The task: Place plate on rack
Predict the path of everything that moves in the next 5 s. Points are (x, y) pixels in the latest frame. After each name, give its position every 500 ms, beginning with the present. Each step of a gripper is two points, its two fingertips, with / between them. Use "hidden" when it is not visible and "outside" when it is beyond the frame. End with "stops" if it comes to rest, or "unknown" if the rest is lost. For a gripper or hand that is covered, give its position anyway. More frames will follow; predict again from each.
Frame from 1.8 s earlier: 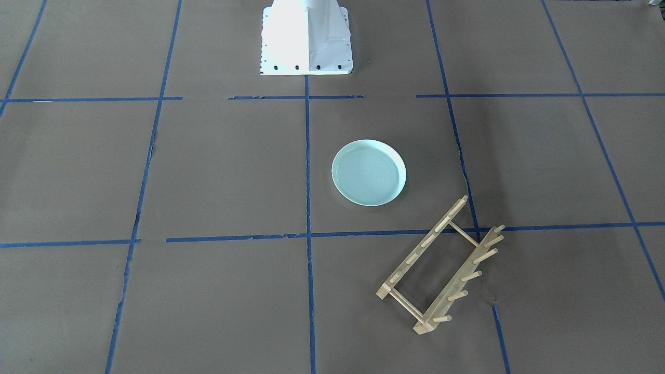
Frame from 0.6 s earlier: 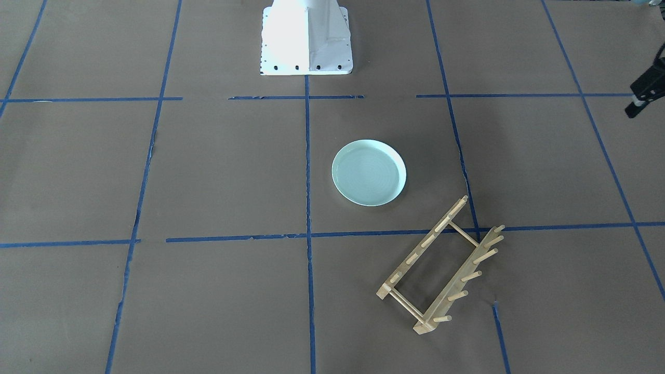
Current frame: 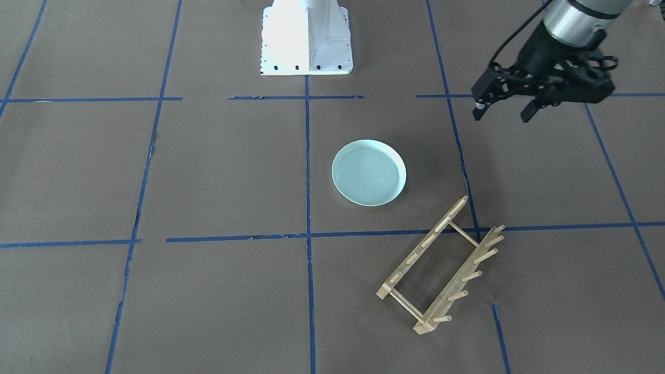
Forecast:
light blue plate: (369, 172) (369, 172) (369, 172) (369, 172) (369, 172) (369, 172) (368, 170) (368, 167) (372, 152) (381, 140) (411, 167)
robot's left gripper: (520, 120)/(476, 118) (424, 133)/(383, 133) (391, 151)/(353, 150) (365, 160)/(329, 161) (355, 169)/(321, 171) (352, 170)/(320, 172) (345, 171)/(324, 172) (336, 171)/(329, 171) (329, 153)/(327, 153) (344, 126)/(343, 126) (383, 119)/(382, 119)

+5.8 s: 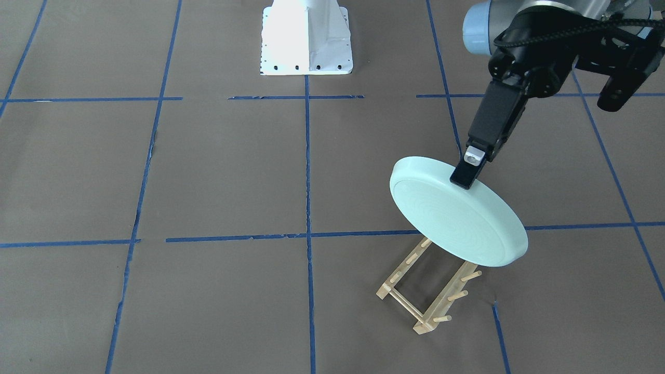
light blue plate: (458, 211) (460, 229) (462, 248) (463, 266) (461, 273) (453, 277) (446, 280) (440, 283) (433, 287) stops
robot's left gripper: (458, 184)/(458, 184) (487, 230)/(487, 230) (472, 247)/(472, 246) (461, 248)/(461, 247) (458, 257)/(458, 257) (450, 261)/(450, 260) (441, 264)/(440, 264) (439, 269)/(436, 268) (444, 264)/(432, 259) (459, 262)/(431, 250) (516, 249)/(471, 234)

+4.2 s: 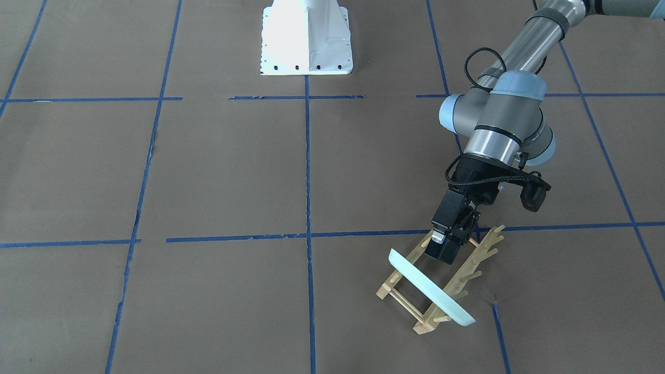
robot's left gripper: (445, 264)/(429, 257) (473, 261)/(439, 248) (534, 240)/(489, 225) (634, 224)/(583, 209) outside outside outside stops

